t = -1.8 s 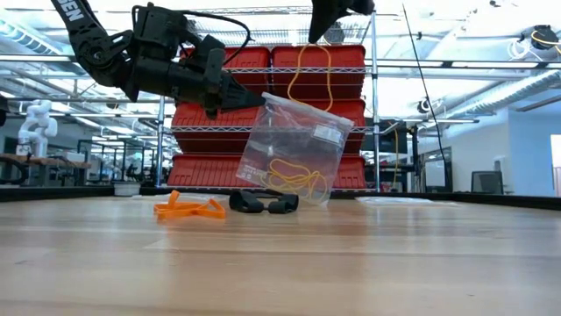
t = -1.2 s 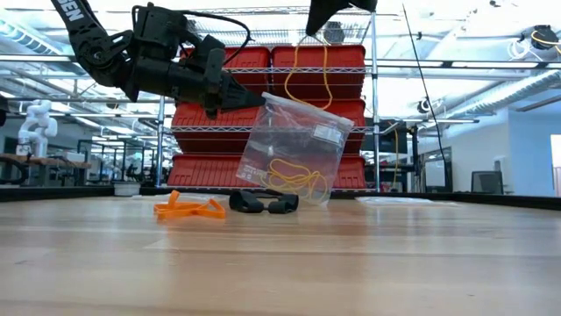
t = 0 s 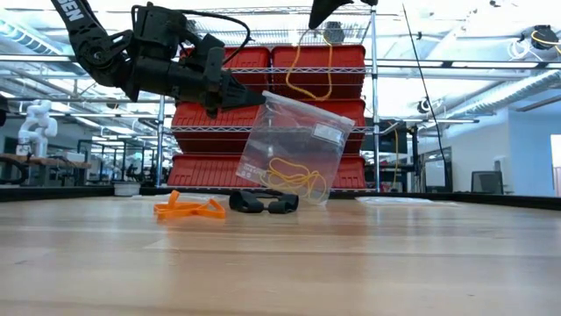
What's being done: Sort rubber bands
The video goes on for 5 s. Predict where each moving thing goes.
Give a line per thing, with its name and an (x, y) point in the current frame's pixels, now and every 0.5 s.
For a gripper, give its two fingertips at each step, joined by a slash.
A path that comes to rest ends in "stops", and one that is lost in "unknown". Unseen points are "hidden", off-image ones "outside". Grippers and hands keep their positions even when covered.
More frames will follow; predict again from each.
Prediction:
yellow rubber band: (310, 66) (309, 68) (305, 70) (305, 76) (317, 80) (316, 80) (314, 86) (311, 97) (308, 108) (306, 110) (297, 110)
robot's right gripper: (311, 27)/(311, 27) (310, 30)/(310, 30) (307, 33)/(307, 33) (307, 43)/(307, 43) (317, 52)/(317, 52) (319, 50)/(319, 50) (317, 54)/(317, 54) (301, 99)/(301, 99) (291, 102)/(291, 102) (289, 110)/(289, 110) (288, 97)/(294, 99)

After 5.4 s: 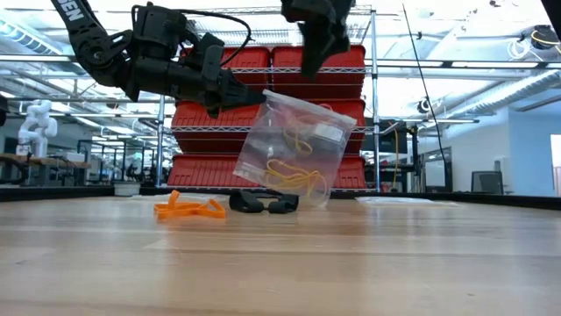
clear zip bag: (295, 149) (297, 149) (267, 141) (253, 153) (280, 192) (285, 199) (290, 186) (298, 165) (304, 148) stops
yellow rubber band: (299, 140) (305, 170) (266, 163) (245, 169) (266, 195) (270, 200) (272, 190) (276, 173) (280, 160) (281, 163) (286, 163)
yellow rubber band: (295, 179) (298, 180) (261, 166) (241, 173) (263, 196) (267, 201) (271, 193) (276, 179) (281, 169) (284, 172) (289, 173)
robot's left gripper: (266, 100)/(266, 100) (265, 104)/(265, 104) (250, 91)/(250, 91) (255, 109)/(255, 109) (304, 138)/(306, 136) (288, 127)/(290, 119) (276, 104)/(274, 95) (270, 107)/(269, 98) (273, 103)/(271, 96) (288, 97)/(285, 88) (285, 96)/(285, 94)
robot's right gripper: (303, 77)/(308, 80) (362, 108)/(362, 108) (372, 130)/(372, 130) (365, 124)/(365, 124) (372, 135)/(374, 137) (320, 181)/(339, 193) (311, 195)/(324, 202) (301, 161)/(301, 161) (311, 101)/(311, 101) (313, 105)/(313, 105) (315, 105)/(315, 105)

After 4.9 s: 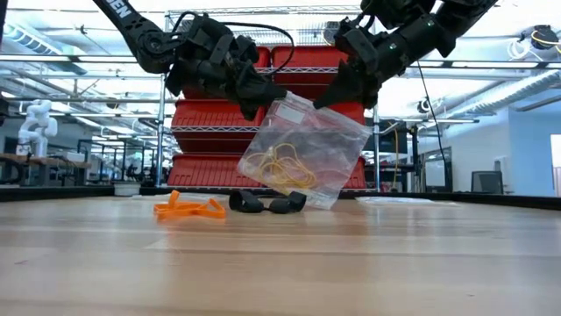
clear zip bag: (305, 149) (316, 144) (315, 145) (314, 145) (313, 145) (317, 143) (315, 144) stops
yellow rubber band: (282, 163) (302, 162) (299, 165) (297, 166) (296, 167) (302, 166) (299, 167) (296, 167) stops
yellow rubber band: (285, 173) (303, 171) (301, 174) (300, 175) (299, 175) (305, 174) (302, 174) (299, 175) stops
robot's right gripper: (314, 105)/(314, 105) (321, 97)/(321, 97) (300, 74)/(302, 81) (287, 89)/(289, 91) (291, 96)/(292, 97) (294, 91)/(295, 92) (292, 80)/(294, 85) (292, 85)/(294, 88) (292, 87)/(293, 90) (290, 95)/(290, 96) (296, 99)/(296, 99)

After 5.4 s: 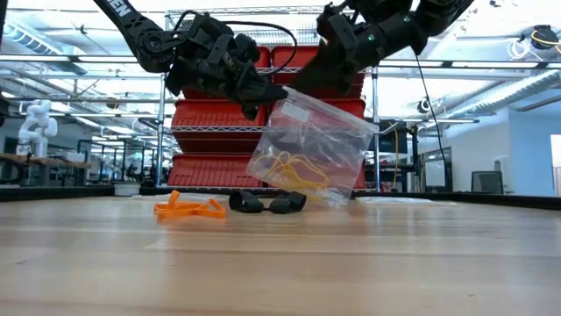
clear zip bag: (312, 147) (312, 147) (304, 151) (304, 152) (304, 153) (307, 158) (291, 171) (276, 186) (279, 200) stops
clear zip bag: (405, 201) (405, 201) (405, 201) (405, 201) (405, 201) (405, 201) (405, 201) (405, 201) (405, 201) (400, 195) (378, 166)
yellow rubber band: (293, 169) (293, 169) (280, 169) (279, 170) (278, 172) (289, 178) (283, 187) (273, 195) (273, 200) stops
yellow rubber band: (295, 176) (295, 176) (285, 176) (282, 177) (281, 179) (291, 186) (284, 194) (274, 199) stops
robot's left gripper: (285, 96)/(285, 96) (285, 95)/(285, 95) (286, 95)/(286, 95) (286, 98)/(286, 98) (285, 102)/(285, 102) (282, 112)/(282, 112) (255, 151)/(255, 151) (261, 144)/(267, 141) (267, 139)/(273, 135) (277, 124)/(281, 119) (296, 103)/(295, 97)
robot's right gripper: (290, 82)/(291, 87) (288, 90)/(288, 92) (295, 100)/(295, 100) (323, 121)/(323, 122) (349, 139)/(349, 140) (364, 142)/(364, 143) (365, 144)/(366, 144) (400, 172)/(399, 168) (396, 200)/(395, 193) (397, 205)/(396, 205) (371, 121)/(371, 121)

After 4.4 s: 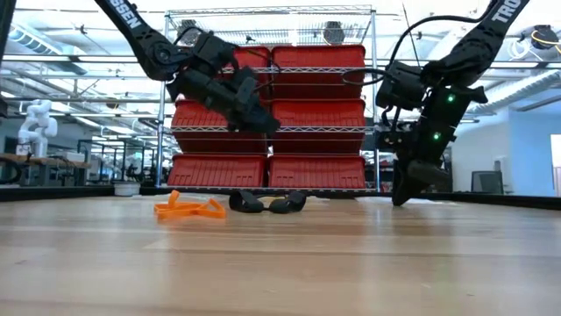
clear zip bag: (405, 201) (382, 171) (360, 142) (351, 134) (349, 133) (350, 132) (348, 134) (343, 137) (352, 139) stops
robot's left gripper: (275, 129)/(280, 124) (291, 109)/(291, 103) (311, 81)/(310, 72) (316, 73)/(315, 63) (322, 78)/(322, 70) (324, 74)/(324, 72) (323, 74)/(323, 74) (322, 78)/(322, 78) (318, 84)/(318, 84) (319, 77)/(317, 70) (322, 78)/(321, 71)
robot's right gripper: (396, 208)/(396, 207) (377, 139)/(377, 139) (355, 84)/(355, 84) (349, 77)/(349, 77) (349, 77)/(349, 77) (349, 77)/(349, 77) (341, 67)/(342, 72) (326, 81)/(327, 85) (342, 95)/(343, 95) (340, 92)/(340, 92) (336, 88)/(336, 88)

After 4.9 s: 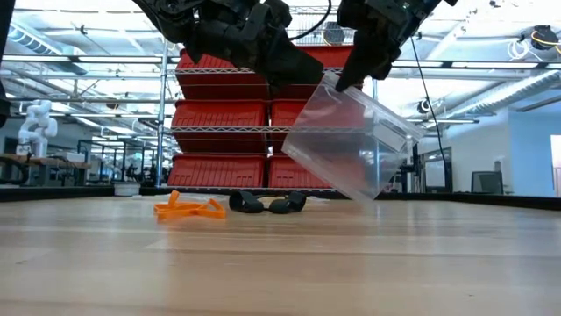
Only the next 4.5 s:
clear zip bag: (352, 140) (349, 140) (348, 139) (347, 139) (343, 135) (338, 125) (323, 121) (314, 127) (315, 128) (307, 128)
robot's left gripper: (321, 78)/(320, 69) (327, 86)/(327, 82) (327, 84)/(327, 83) (328, 82)/(328, 82) (325, 81)/(325, 81) (320, 74)/(320, 74) (305, 66)/(305, 66) (302, 72)/(302, 72) stops
robot's right gripper: (337, 88)/(337, 88) (335, 87)/(335, 87) (343, 77)/(344, 80) (330, 71)/(331, 77) (334, 83)/(334, 84) (357, 97)/(357, 97) (381, 105)/(381, 105) (368, 102)/(369, 104) (338, 89)/(338, 89) (327, 87)/(327, 87)

